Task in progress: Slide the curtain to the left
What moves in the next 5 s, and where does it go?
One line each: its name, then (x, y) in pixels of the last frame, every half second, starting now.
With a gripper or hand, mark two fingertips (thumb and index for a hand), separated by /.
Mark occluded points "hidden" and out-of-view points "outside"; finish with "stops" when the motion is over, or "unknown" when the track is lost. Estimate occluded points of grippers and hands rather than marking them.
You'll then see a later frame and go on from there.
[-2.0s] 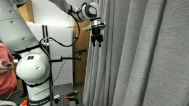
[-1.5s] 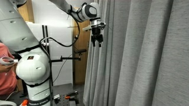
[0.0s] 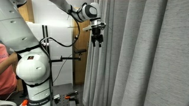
white VR controller: hidden (12, 56) (4, 62) (1, 62) (5, 60) hidden hidden hidden (5, 57) hidden hidden
human hand: (16, 53)/(19, 56) (13, 57)/(18, 59) (6, 63)/(12, 64) outside (7, 59)/(13, 58) outside outside outside (7, 57)/(13, 57) outside outside
gripper: (100, 47)/(95, 47) (104, 47)/(99, 48) (102, 51)/(100, 51) (99, 57)/(100, 55) (98, 58)/(100, 56) (100, 59)/(102, 57) (115, 54)/(117, 55) (133, 45)/(130, 48) (140, 41)/(135, 44) (144, 45)/(138, 48) (171, 38)/(157, 43)

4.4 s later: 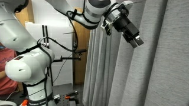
grey curtain: (138, 54) (138, 54) (138, 54) (138, 54) (139, 54) (139, 54) (137, 53) (135, 53) (132, 52) (123, 52) (117, 51)
gripper: (142, 44)/(136, 47) (167, 41)/(154, 45) (173, 32)/(158, 37) (183, 31)/(166, 37) outside/(185, 37) outside (185, 36)/(185, 36) (163, 35)/(163, 35) (149, 35)/(149, 35) (136, 31)/(136, 31) (132, 31)/(132, 31)

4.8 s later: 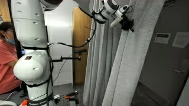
grey curtain: (118, 51) (116, 51) (114, 51) (112, 51) (108, 51) (104, 52) (102, 52) (104, 52) (106, 52) (108, 52) (110, 53)
white VR controller: hidden hidden hidden hidden hidden hidden hidden hidden hidden (11, 48) (6, 48)
human hand: outside outside outside outside outside outside outside outside outside (12, 49)/(17, 50) (7, 49)/(12, 50)
gripper: (133, 31)/(133, 31) (128, 31)/(128, 31) (124, 31)/(124, 31) (123, 31)/(123, 31) (115, 31)/(115, 31) (108, 30)/(108, 30) (107, 30)/(107, 30) (107, 31)/(107, 31) (108, 31)/(108, 31) (117, 34)/(117, 34) (119, 35)/(119, 35)

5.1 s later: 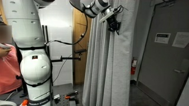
white VR controller: (5, 48) (3, 48) (2, 47) (1, 47) hidden hidden hidden (1, 58) (2, 61) (3, 62) (4, 67)
human hand: (6, 49)/(11, 50) (5, 48)/(12, 49) (3, 48)/(9, 48) (1, 48)/(7, 48) outside outside outside outside outside (3, 63)/(8, 65) (3, 67)/(9, 70)
gripper: (119, 35)/(119, 35) (117, 34)/(117, 34) (118, 35)/(114, 37) (118, 35)/(111, 39) (115, 34)/(110, 38) (111, 34)/(107, 36) (111, 30)/(109, 31) (111, 36)/(108, 38) (114, 47)/(110, 47) (117, 52)/(112, 50) (116, 55)/(112, 52)

